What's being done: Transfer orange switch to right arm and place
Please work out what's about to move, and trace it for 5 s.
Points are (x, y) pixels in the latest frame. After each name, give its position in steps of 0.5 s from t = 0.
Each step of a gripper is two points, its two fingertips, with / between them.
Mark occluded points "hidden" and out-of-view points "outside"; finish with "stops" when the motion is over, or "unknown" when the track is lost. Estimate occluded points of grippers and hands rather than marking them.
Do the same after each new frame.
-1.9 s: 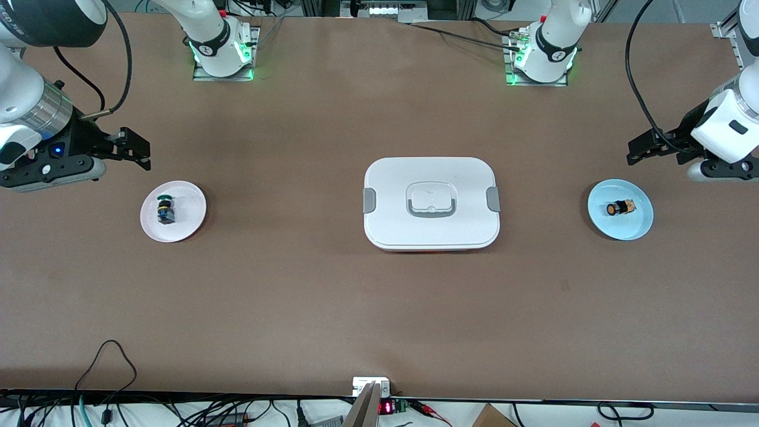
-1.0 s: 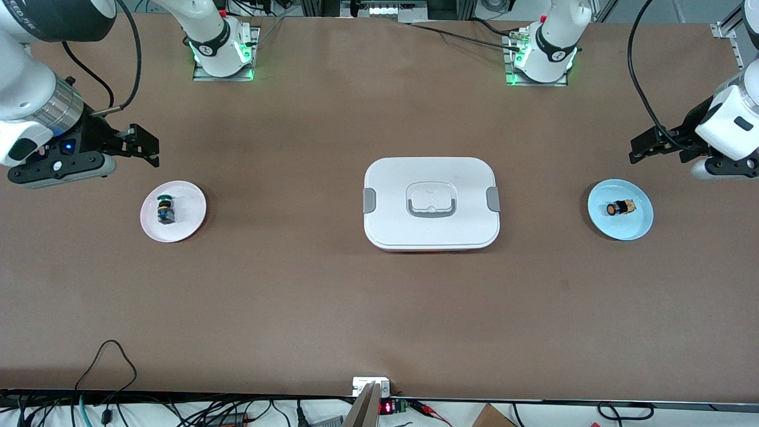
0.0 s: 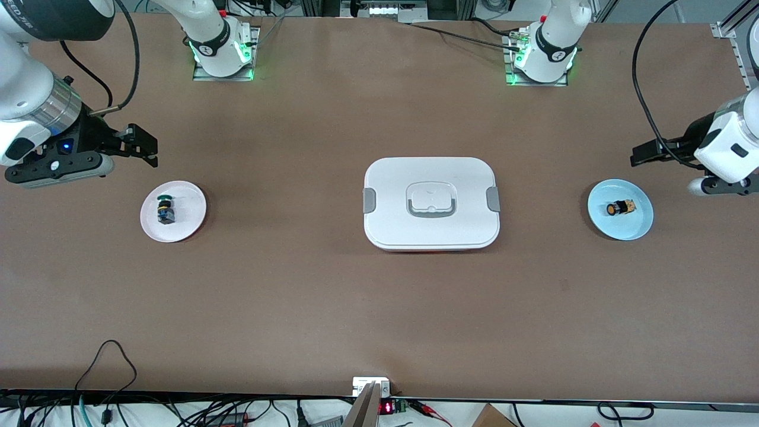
orange and black switch: (620, 208) (620, 208) (620, 208) (620, 208) (620, 208) (620, 208) (620, 208) (620, 206) (618, 204) (613, 207) (603, 215)
robot's left gripper: (633, 162)/(677, 160) (634, 151)/(678, 148) (644, 157)/(686, 152) (638, 181)/(674, 173) (623, 202)/(654, 194) (618, 209)/(647, 204) (611, 210)/(640, 205) (606, 211)/(634, 206) (605, 207)/(626, 203) (614, 206)/(637, 203) (592, 214)/(613, 213)

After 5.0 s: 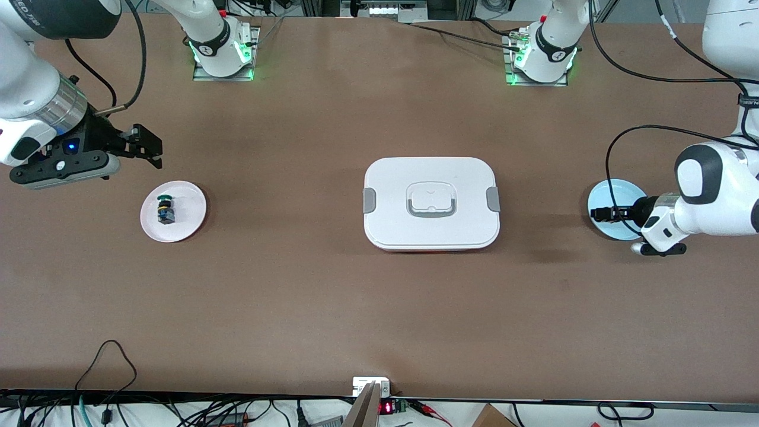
orange and black switch: (604, 215) (568, 217) (533, 219) (498, 221) (453, 205) (411, 195) (384, 194) (372, 192) stops
robot's left gripper: (593, 213)/(613, 213) (556, 223)/(573, 230) (517, 217)/(528, 234) (485, 208)/(489, 234) (450, 191)/(450, 222) (401, 177)/(400, 211) (365, 178)/(368, 212) (359, 177)/(363, 211) stops
robot's right gripper: (109, 175)/(157, 165) (108, 175)/(156, 166) (105, 176)/(153, 167) (92, 176)/(141, 169) (111, 172)/(156, 158) (200, 176)/(227, 156) (273, 178)/(283, 161) (342, 187)/(352, 179) (350, 189)/(361, 191) (365, 191)/(375, 195) (373, 191)/(382, 195)

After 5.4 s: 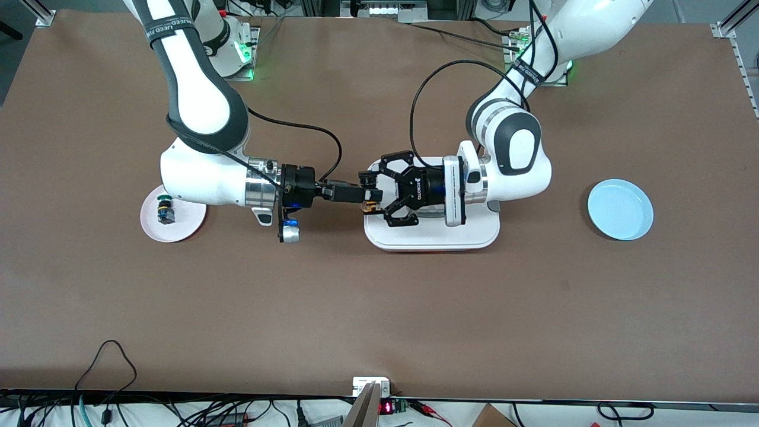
orange and black switch: (370, 192) (369, 194) (361, 197) (323, 196) (264, 201) (204, 211) (187, 214) stops
robot's left gripper: (358, 177)/(362, 211) (359, 172)/(363, 213) (366, 176)/(372, 220) (422, 181)/(422, 224) (495, 169)/(494, 208) (555, 162)/(568, 191) (574, 166)/(610, 183) (597, 159)/(646, 164) (645, 166)/(691, 164) (623, 163)/(669, 162) (625, 162)/(672, 163)
robot's right gripper: (377, 193)/(382, 195) (377, 195)/(382, 197) (371, 199)/(376, 201) (334, 196)/(341, 196) (256, 199)/(270, 194) (186, 219)/(201, 214) (171, 226)/(186, 222) (179, 219)/(193, 216) (180, 213)/(193, 210) (166, 220)/(195, 214) (131, 216)/(170, 206)

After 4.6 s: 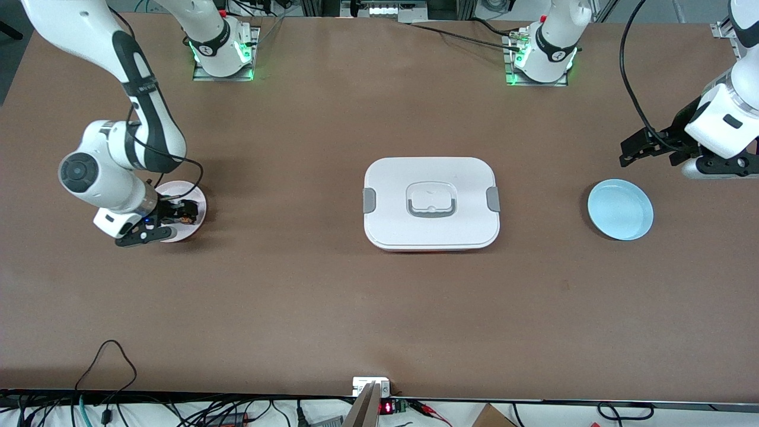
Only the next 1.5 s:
robot's right gripper: (160, 223)/(192, 217) (126, 209)/(166, 198) (105, 169)/(150, 156) (106, 164)/(151, 154)

